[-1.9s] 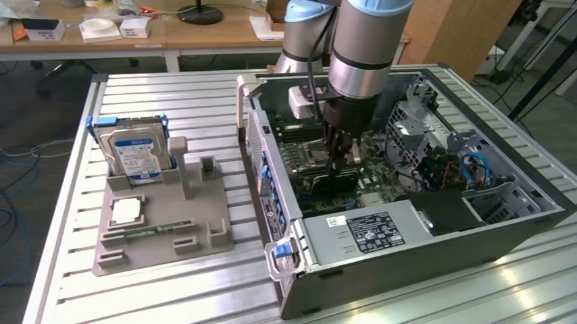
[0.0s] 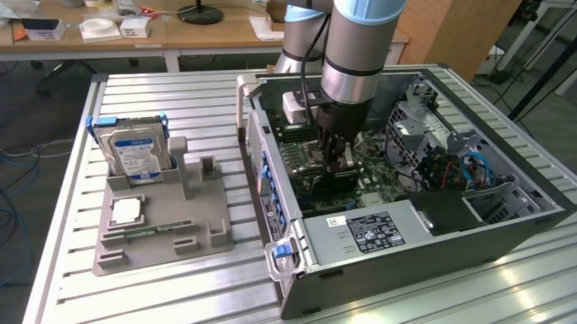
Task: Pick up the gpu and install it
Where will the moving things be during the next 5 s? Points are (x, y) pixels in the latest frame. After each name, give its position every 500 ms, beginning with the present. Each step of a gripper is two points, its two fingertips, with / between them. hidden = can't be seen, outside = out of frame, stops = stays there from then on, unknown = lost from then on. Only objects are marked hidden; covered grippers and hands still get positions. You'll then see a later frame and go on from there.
gripper: (326, 177)/(326, 177) (327, 174)/(327, 174) (322, 168)/(322, 168) (312, 167)/(312, 167) (302, 167)/(302, 167) (292, 168)/(292, 168) (288, 166)/(288, 166) (287, 163)/(287, 164) (285, 167)/(285, 167) stops

